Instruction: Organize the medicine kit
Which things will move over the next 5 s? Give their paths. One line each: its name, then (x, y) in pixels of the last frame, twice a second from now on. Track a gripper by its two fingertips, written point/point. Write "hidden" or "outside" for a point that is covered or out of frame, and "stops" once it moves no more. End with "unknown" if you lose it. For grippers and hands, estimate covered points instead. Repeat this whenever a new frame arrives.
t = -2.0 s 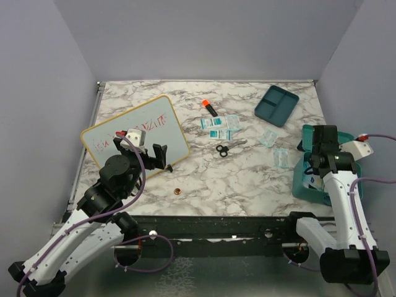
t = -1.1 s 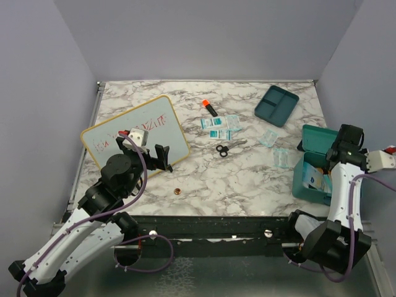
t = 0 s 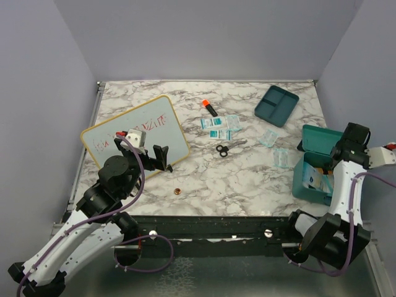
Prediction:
robot's left gripper: (143, 140)/(168, 146) (143, 140)/(168, 146) (143, 140)/(168, 146) (144, 140)/(168, 146) (142, 140)/(166, 145) (141, 140)/(166, 145) (139, 140)/(163, 144) (136, 140)/(161, 144) stops
robot's right gripper: (352, 167)/(353, 169) (335, 160)/(337, 168) (331, 140)/(336, 151) (287, 118)/(294, 125) (248, 133)/(257, 137) (249, 132)/(258, 134) (230, 131)/(239, 133) (219, 130)/(228, 129) (209, 126)/(220, 124) (206, 132)/(216, 129) (206, 133)/(208, 133)

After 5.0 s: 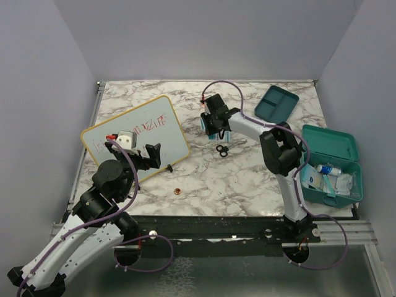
white and teal packet: (219, 136) (220, 135) (220, 135) (219, 136) (218, 136) (213, 136) (210, 137) (210, 138) (205, 141) (205, 145) (205, 157)
robot's right gripper: (206, 133)/(209, 132) (205, 132)/(205, 132) (211, 132)/(221, 130) (219, 133)/(230, 132) (217, 134)/(226, 134) (218, 135)/(219, 135) (215, 133)/(216, 133) (210, 130)/(221, 128) (209, 133)/(214, 132) (210, 136)/(210, 136) (207, 147)/(207, 147)

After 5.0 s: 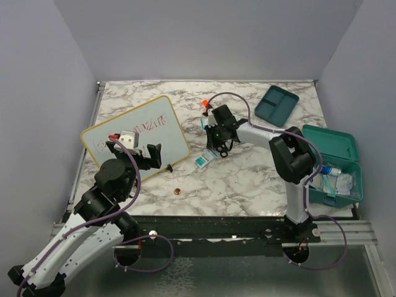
white and teal packet: (205, 158) (208, 182) (208, 183) (208, 183) (208, 182) (208, 180) (207, 179) stops
robot's left gripper: (135, 140)/(160, 144) (141, 142)/(165, 146) (173, 151)/(186, 156) (189, 174)/(194, 175) (195, 178)/(199, 178) (200, 183)/(202, 184) (206, 187)/(208, 187) (202, 178)/(205, 178) stops
robot's right gripper: (207, 148)/(207, 148) (209, 170)/(209, 170) (209, 176)/(216, 174) (213, 180)/(221, 185) (214, 173)/(222, 180) (213, 172)/(221, 180) (208, 166)/(215, 172) (211, 170)/(217, 174) (209, 173)/(217, 178) (207, 170)/(215, 175) (206, 171)/(214, 176)

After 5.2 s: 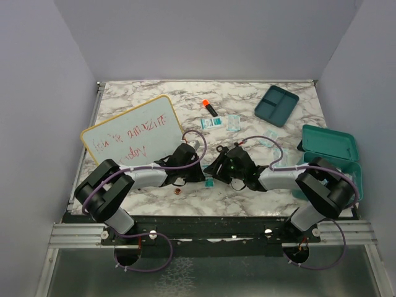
white and teal packet: (209, 176) (207, 176) (212, 169) (228, 155) (288, 140) hidden hidden hidden hidden (327, 168) hidden
robot's left gripper: (204, 178)/(205, 178) (204, 179)/(204, 179) (200, 181)/(202, 181) (194, 154)/(212, 158) (173, 150)/(194, 159) (167, 154)/(188, 163) (166, 154)/(187, 163) (166, 154)/(187, 163) (167, 154)/(187, 163) (163, 152)/(185, 161) (153, 145)/(176, 152)
robot's right gripper: (205, 170)/(212, 175) (205, 173)/(208, 175) (212, 173)/(212, 173) (226, 147)/(226, 147) (292, 133)/(292, 133) (323, 147)/(323, 147) (323, 166)/(323, 166) (330, 168)/(331, 170) (333, 164)/(335, 169) (312, 136)/(317, 140) (272, 123)/(276, 126)

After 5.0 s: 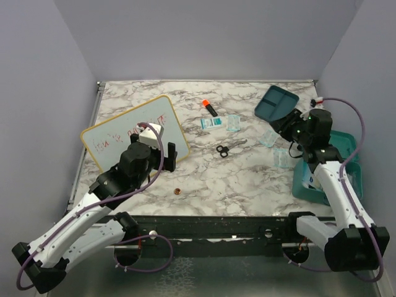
white and teal packet: (212, 123) (212, 123) (212, 123) (212, 123) (212, 123) (212, 123) (212, 124) (211, 128) (211, 132) stops
robot's left gripper: (153, 145)/(176, 152) (149, 145)/(173, 151) (147, 145)/(171, 151) (147, 144)/(171, 150) (147, 144)/(171, 150) (147, 144)/(170, 150) stops
robot's right gripper: (271, 123)/(275, 126) (227, 117)/(233, 117) (214, 117)/(221, 116) (215, 120)/(224, 118) (214, 120)/(223, 118) (214, 122)/(221, 120) (216, 123)/(219, 122) (218, 128)/(218, 128) (217, 134)/(217, 134) (212, 131)/(221, 129) (210, 133)/(220, 128)

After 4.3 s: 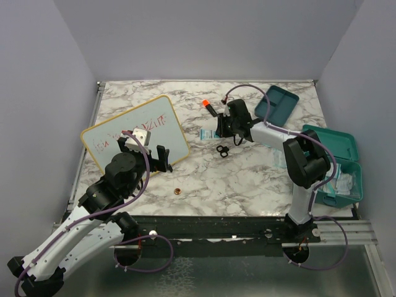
white and teal packet: (211, 134) (210, 135) (210, 135) (209, 135) (208, 136) (207, 137) (208, 137) (208, 137) (219, 128) (258, 121) (297, 127)
robot's right gripper: (215, 134)/(220, 133) (210, 132)/(220, 128) (210, 135)/(218, 129) (212, 138)/(218, 133) (209, 144)/(218, 136) (209, 144)/(214, 138) (207, 145)/(210, 142) (209, 144)/(211, 143) (217, 138)/(218, 137) (254, 124)/(256, 124) (302, 134)/(303, 135)

